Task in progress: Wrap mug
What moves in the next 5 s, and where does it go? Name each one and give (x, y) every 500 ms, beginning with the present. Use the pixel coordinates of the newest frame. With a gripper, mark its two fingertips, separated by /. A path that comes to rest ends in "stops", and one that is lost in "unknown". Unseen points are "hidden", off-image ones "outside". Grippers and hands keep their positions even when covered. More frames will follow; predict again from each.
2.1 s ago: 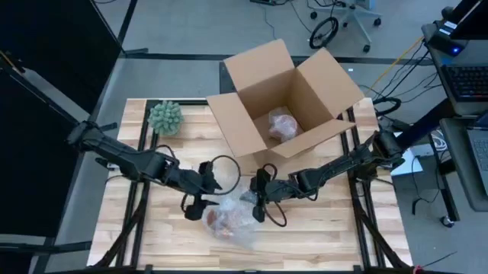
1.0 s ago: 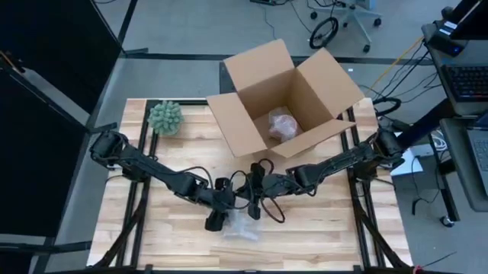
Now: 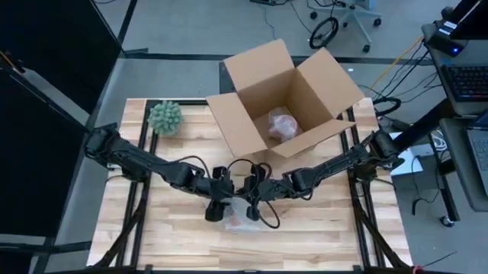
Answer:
bubble wrap sheet: (234, 212) (235, 213) (235, 212) (234, 210) (232, 209) (230, 207) (229, 204) (228, 203) (228, 207) (230, 210) (233, 212)
left gripper: (230, 202)/(232, 198) (226, 197)/(227, 194) (226, 202)/(227, 199) (227, 210)/(228, 206) (227, 214)/(228, 210) (225, 208)/(225, 199) (222, 203)/(221, 189) (225, 187)/(223, 173) (226, 182)/(226, 171) (222, 198)/(225, 187) (228, 207)/(229, 197)
right gripper: (232, 195)/(233, 193) (231, 194)/(232, 192) (231, 194)/(232, 192) (232, 194)/(232, 192) (232, 195)/(232, 193) (231, 202)/(231, 199) (230, 208)/(229, 205) stops

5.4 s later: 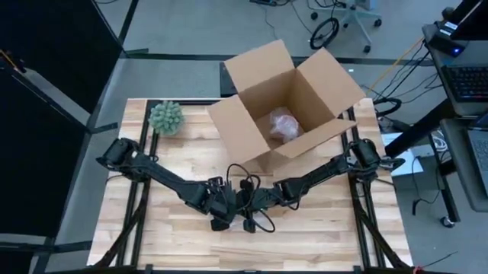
right gripper: (230, 211)/(230, 207) (242, 217)/(240, 206) (259, 218)/(256, 202) (266, 221)/(264, 207) (252, 215)/(252, 202) (245, 214)/(245, 203) (240, 216)/(241, 206) (236, 217)/(236, 209) (236, 217)/(236, 209) (236, 217)/(236, 208) (233, 216)/(233, 206)

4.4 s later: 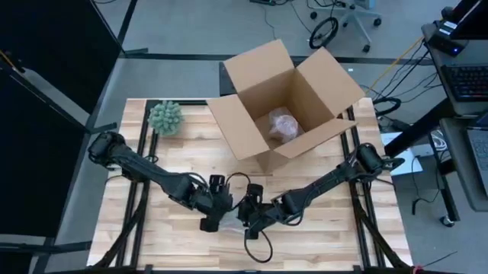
orange mug: (233, 215) (232, 215) (231, 215) (231, 215) (231, 215) (231, 215) (231, 215) (238, 215) (242, 215) stops
bubble wrap sheet: (236, 215) (235, 215) (233, 215) (234, 216) (233, 215) (230, 213) (230, 213) (243, 216) (249, 217) stops
left gripper: (226, 212)/(229, 203) (223, 210)/(225, 201) (222, 216)/(224, 205) (222, 218)/(224, 205) (220, 213)/(222, 201) (212, 212)/(211, 197) (218, 222)/(218, 208) (232, 222)/(233, 206) (237, 220)/(237, 203) (237, 221)/(237, 203) (232, 209)/(232, 195)
right gripper: (236, 217)/(236, 209) (234, 216)/(234, 207) (228, 214)/(228, 204) (226, 214)/(227, 204) (229, 213)/(230, 205) (230, 212)/(231, 205) (230, 212)/(231, 205) (232, 212)/(232, 204) (234, 209)/(234, 202) stops

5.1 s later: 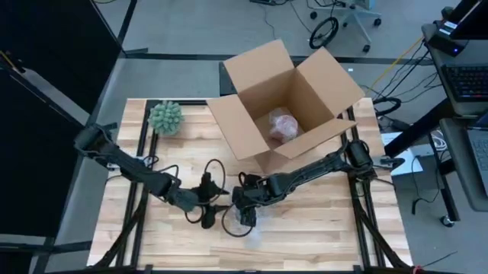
left gripper: (230, 206)/(230, 193) (230, 205)/(227, 191) (238, 208)/(234, 193) (241, 211)/(239, 195) (236, 215)/(236, 199) stops

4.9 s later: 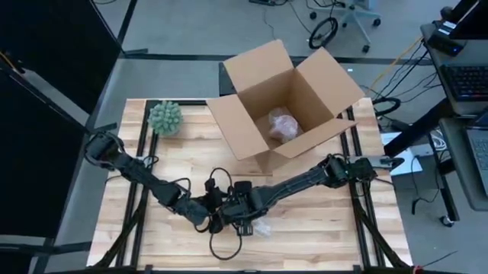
right gripper: (237, 215)/(236, 206) (237, 216)/(236, 207) (239, 217)/(239, 208) (244, 216)/(243, 204) (248, 214)/(247, 199) (245, 214)/(244, 199) (240, 214)/(240, 201) (240, 212)/(240, 203) (244, 211)/(244, 205) (243, 221)/(242, 215) (240, 217)/(240, 211)

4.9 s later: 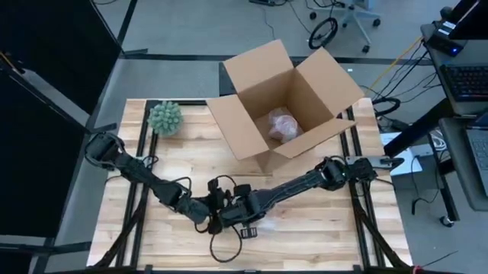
bubble wrap sheet: (252, 216) (251, 216) (248, 215) (243, 217) (241, 221) (239, 222) (240, 225) stops
left gripper: (238, 212)/(236, 196) (235, 214)/(234, 199) (233, 215)/(233, 202) (232, 216)/(233, 202) (231, 216)/(233, 202) (230, 220)/(233, 206) (233, 218)/(235, 203) (233, 216)/(235, 202) (233, 217)/(234, 203) (233, 221)/(232, 207) (231, 223)/(229, 211)
right gripper: (240, 218)/(239, 212) (242, 216)/(241, 210) (241, 213)/(241, 206) (242, 214)/(241, 198) (246, 226)/(242, 198) (246, 229)/(244, 202) (242, 224)/(242, 198) (237, 218)/(239, 199) (233, 218)/(236, 205) stops

